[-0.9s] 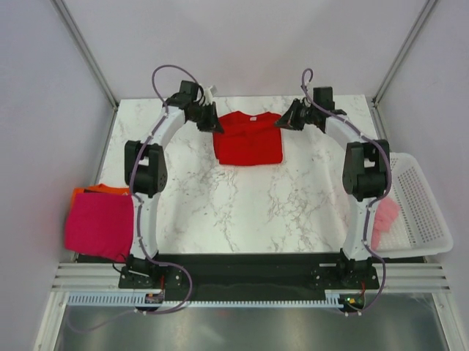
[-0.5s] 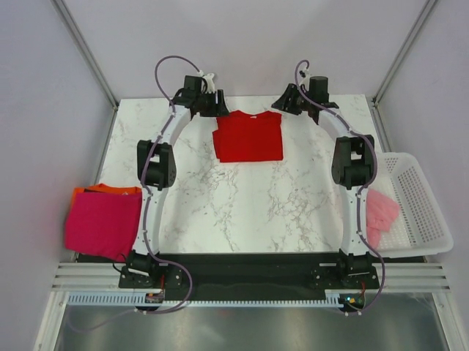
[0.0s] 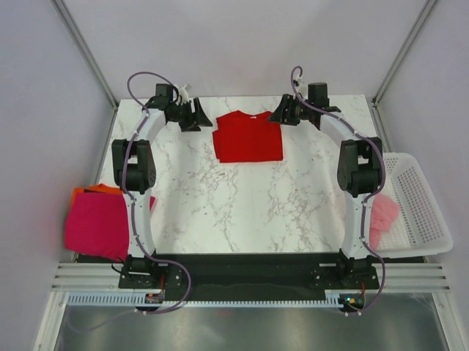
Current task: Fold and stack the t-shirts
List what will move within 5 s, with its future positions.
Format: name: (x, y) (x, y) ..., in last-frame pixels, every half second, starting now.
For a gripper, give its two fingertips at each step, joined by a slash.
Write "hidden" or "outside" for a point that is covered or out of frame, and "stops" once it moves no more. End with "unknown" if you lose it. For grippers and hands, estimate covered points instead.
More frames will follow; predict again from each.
red t-shirt: (248, 137) (248, 137) (248, 142) (245, 150) (216, 193) (172, 217) (151, 223) (129, 219) (119, 221) (106, 220) (105, 222)
robot's left gripper: (202, 129)/(213, 125) (213, 145)/(222, 138) (232, 144)/(235, 142) (224, 155)/(224, 155) (192, 198)/(192, 198) (152, 211)/(152, 211) (133, 220)/(133, 220) (111, 207)/(111, 207) (97, 215)/(97, 215) (78, 218)/(78, 218) (65, 224)/(71, 224)
robot's right gripper: (269, 120)/(275, 122) (263, 140)/(270, 141) (263, 142)/(270, 143) (282, 129)/(290, 128) (291, 129)/(299, 127) (299, 140)/(307, 134) (297, 148)/(305, 143) (295, 149)/(303, 144) (295, 148)/(302, 143) (293, 146)/(300, 142) (292, 144)/(299, 141)

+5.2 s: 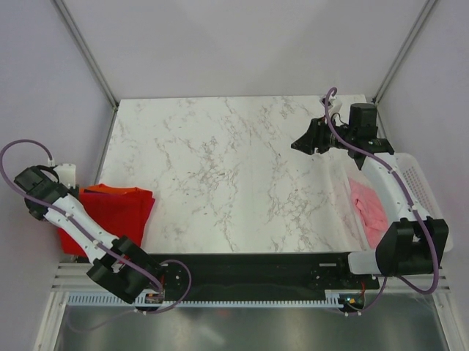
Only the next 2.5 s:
robot's left gripper: (55, 217)/(70, 216) (68, 186)/(90, 187) (87, 201)/(105, 201) (94, 204)/(104, 204) (102, 204)/(102, 204) (99, 189)/(102, 189)

